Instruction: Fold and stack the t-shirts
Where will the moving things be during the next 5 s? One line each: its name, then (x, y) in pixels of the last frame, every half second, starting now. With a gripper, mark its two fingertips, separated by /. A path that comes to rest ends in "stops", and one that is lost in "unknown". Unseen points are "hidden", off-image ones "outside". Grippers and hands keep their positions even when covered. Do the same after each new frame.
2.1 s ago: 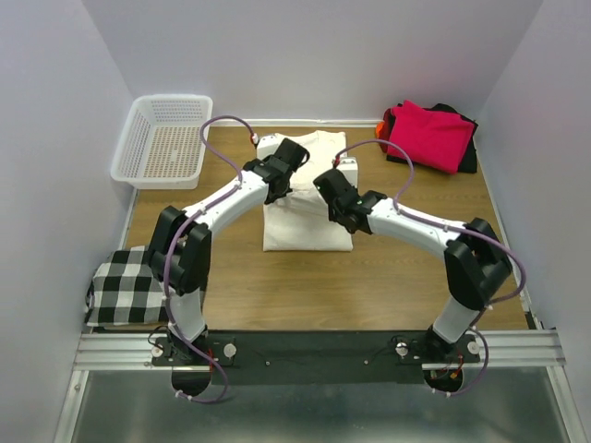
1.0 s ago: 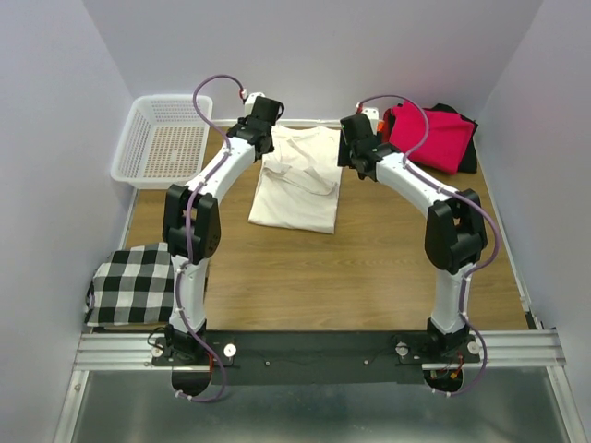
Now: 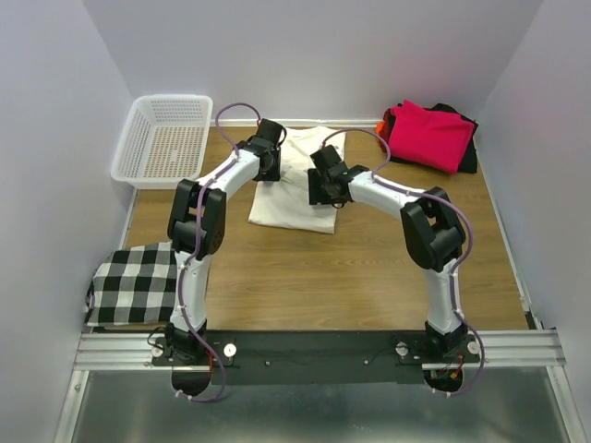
robot's left gripper: (265, 179)/(273, 180) (272, 161)/(280, 162) (268, 138)/(277, 139) (267, 151)/(276, 152) (275, 172)/(282, 173) (277, 168)/(284, 169) (277, 151)/(285, 152) (248, 154)/(274, 156) (245, 178)/(267, 179) (240, 205)/(262, 205) (243, 212)/(263, 211)
robot's right gripper: (312, 202)/(329, 201) (311, 185)/(328, 185) (333, 146)/(350, 147) (341, 157)/(359, 158) (321, 176)/(337, 177) (314, 179)/(330, 179) (318, 160)/(335, 160) (342, 162)/(361, 162) (345, 185)/(368, 188) (327, 214)/(349, 218) (320, 218)/(337, 221)

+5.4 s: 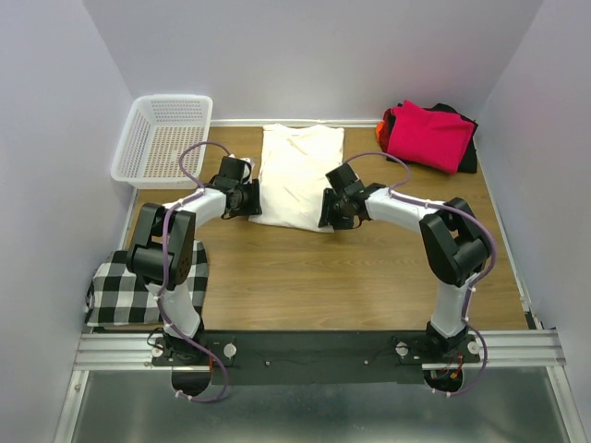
white t-shirt: (298, 178) (295, 185) (295, 202) (295, 209) (295, 211) (295, 205) (294, 193) (290, 180) stops
robot's left gripper: (248, 212)/(261, 211) (255, 222)/(255, 222) (254, 238)/(254, 238) (248, 238)/(248, 238) (250, 210)/(250, 210) (255, 196)/(255, 196) (254, 185)/(254, 185) (249, 170)/(249, 170) (226, 146)/(243, 143) (247, 169)/(262, 169) (261, 166)/(274, 165)
robot's right gripper: (320, 225)/(332, 227) (330, 234)/(330, 234) (340, 246)/(340, 246) (346, 242)/(346, 242) (344, 214)/(344, 214) (339, 192)/(339, 192) (333, 178)/(333, 178) (323, 160)/(323, 160) (325, 145)/(341, 146) (323, 158)/(338, 159) (306, 168)/(320, 168)

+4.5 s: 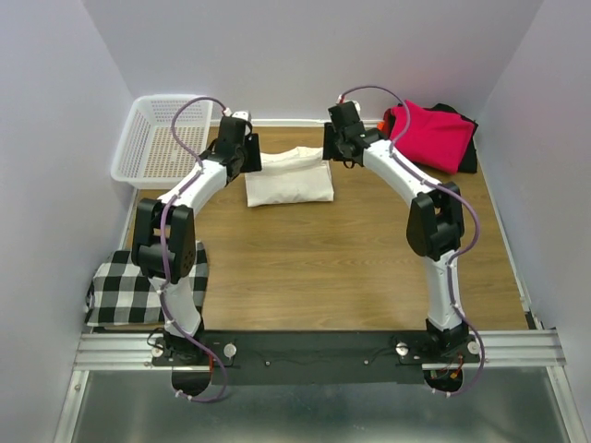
white t-shirt: (288, 177) (288, 177) (288, 177) (288, 177) (289, 177) (291, 182) (292, 190) (292, 198) stops
robot's left gripper: (243, 164)/(259, 163) (259, 168)/(273, 168) (259, 156)/(272, 155) (256, 156)/(270, 156) (268, 183)/(281, 185) (266, 195)/(280, 196) (270, 213)/(283, 214) (265, 189)/(280, 191) (249, 170)/(265, 170) (237, 170)/(253, 169) (235, 170)/(250, 170)
robot's right gripper: (326, 156)/(341, 156) (307, 167)/(322, 167) (306, 155)/(321, 155) (314, 165)/(329, 165) (299, 185)/(313, 184) (304, 198)/(315, 197) (317, 221)/(327, 221) (324, 204)/(346, 206) (339, 188)/(361, 194) (327, 198)/(345, 203) (317, 200)/(325, 202)

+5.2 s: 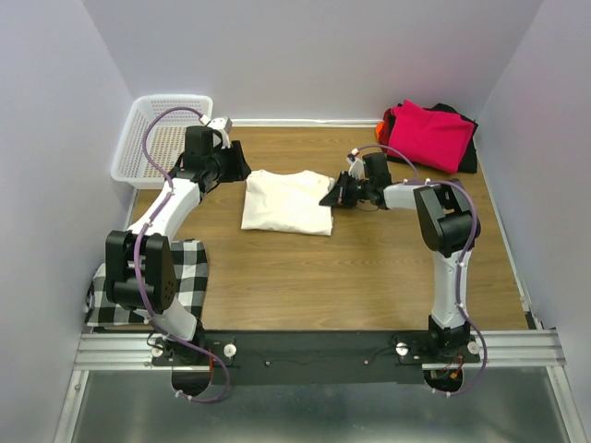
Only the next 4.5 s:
white t-shirt: (288, 202) (305, 191) (345, 156) (363, 138) (394, 115) (422, 118) (435, 130) (438, 132) stops
robot's left gripper: (235, 170)/(250, 170) (234, 169)/(249, 169) (237, 166)/(252, 165) (239, 170)/(254, 169) (240, 171)/(254, 170) (240, 172)/(254, 171) (241, 173)/(254, 171) (241, 174)/(255, 173) (232, 158)/(257, 160) (220, 153)/(249, 156)
robot's right gripper: (321, 205)/(321, 205) (340, 193)/(340, 193) (373, 147)/(373, 147) (385, 125)/(385, 125) (417, 93)/(417, 93) (464, 103)/(464, 103) (474, 142)/(476, 143) (469, 125)/(492, 135) (417, 93)/(446, 101) (360, 189)/(387, 191)

